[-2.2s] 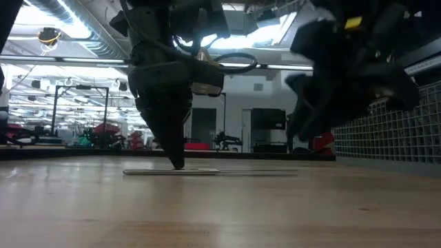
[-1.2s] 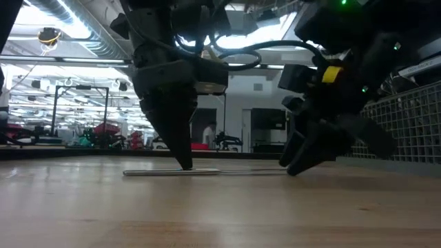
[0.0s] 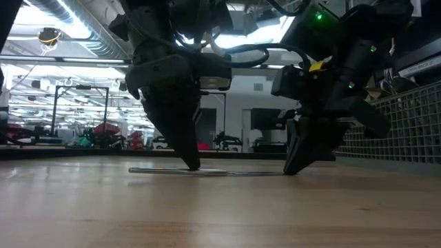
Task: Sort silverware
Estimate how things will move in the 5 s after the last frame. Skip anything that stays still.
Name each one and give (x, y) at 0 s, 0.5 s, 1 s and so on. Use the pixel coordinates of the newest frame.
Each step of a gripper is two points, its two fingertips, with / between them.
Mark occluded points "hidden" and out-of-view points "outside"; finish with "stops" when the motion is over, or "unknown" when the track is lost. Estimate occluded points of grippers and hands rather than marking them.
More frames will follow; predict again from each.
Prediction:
robot's left gripper: (196, 171)/(195, 171) (196, 171)/(195, 173) (186, 183)/(185, 187) (176, 193)/(175, 194) (177, 192)/(176, 191) (181, 186)/(181, 184) (179, 184)/(178, 181) (180, 182)/(180, 179) (183, 178)/(183, 174) (195, 174)/(195, 169) (195, 170)/(196, 166)
robot's right gripper: (289, 185)/(288, 185) (286, 181)/(283, 180) (288, 169)/(285, 170) (294, 173)/(290, 173) (305, 174)/(301, 175) (307, 174)/(302, 175) (311, 173)/(294, 175) (318, 176)/(298, 176) (305, 177)/(288, 170) (299, 171)/(281, 166) (299, 176)/(281, 169)

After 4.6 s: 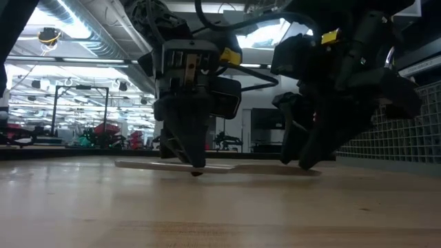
silver table knife: (216, 169) (218, 165) (223, 157) (237, 169) (261, 139) (284, 85) (296, 71) (297, 70) (295, 70) stops
robot's left gripper: (195, 173)/(196, 169) (195, 170)/(197, 166) (204, 163)/(205, 158) (203, 163)/(204, 157) (211, 131)/(211, 127) (215, 98)/(215, 97) (281, 29)/(282, 27) (307, 42)/(311, 40) (311, 50)/(319, 44) (314, 59)/(319, 57) (316, 60)/(316, 60)
robot's right gripper: (298, 172)/(281, 166) (298, 180)/(281, 173) (294, 186)/(285, 181) (302, 181)/(302, 181) (318, 136)/(317, 136) (334, 71)/(334, 71) (347, 55)/(347, 55) (348, 54)/(347, 54) (346, 54)/(346, 54) (343, 54)/(343, 54) (341, 54)/(341, 54)

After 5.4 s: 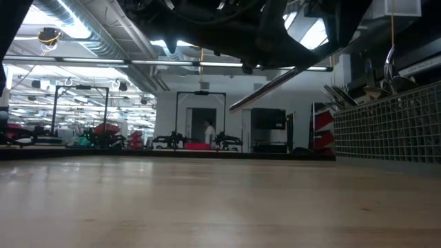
silver table knife: (293, 72) (283, 78) (279, 56) (284, 30) (293, 27) (310, 27) (312, 29) (314, 31) (335, 44) (354, 68) (363, 91)
robot's left gripper: (316, 61)/(316, 61) (310, 73)/(310, 73) (297, 56)/(297, 56) (309, 4)/(309, 4) (310, 3)/(310, 3) (309, 3)/(309, 3) (308, 12)/(308, 12) (309, 17)/(309, 17) (330, 23)/(330, 23) (353, 50)/(353, 50) (354, 63)/(356, 62)
robot's right gripper: (345, 51)/(339, 55) (332, 25)/(327, 30) outside (343, 13)/(345, 16) outside (293, 7)/(298, 11) (288, 5)/(293, 8) outside outside stops

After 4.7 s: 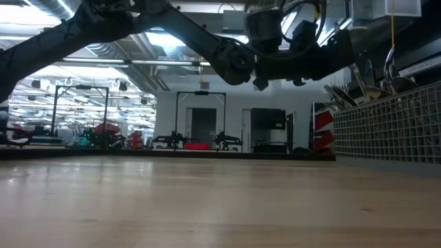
silver table knife: (359, 79) (365, 99) (366, 103) stops
robot's left gripper: (355, 59)/(355, 59) (353, 63)/(357, 61) (321, 32)/(324, 29) outside (127, 12)/(125, 7) (116, 36)/(114, 32) (118, 47)/(116, 44) (118, 61)/(116, 59) (117, 66)/(116, 65) stops
robot's right gripper: outside outside outside outside outside outside (352, 13)/(345, 23) (365, 17)/(357, 26) (370, 36)/(362, 43) (370, 31)/(362, 39) (370, 28)/(362, 36)

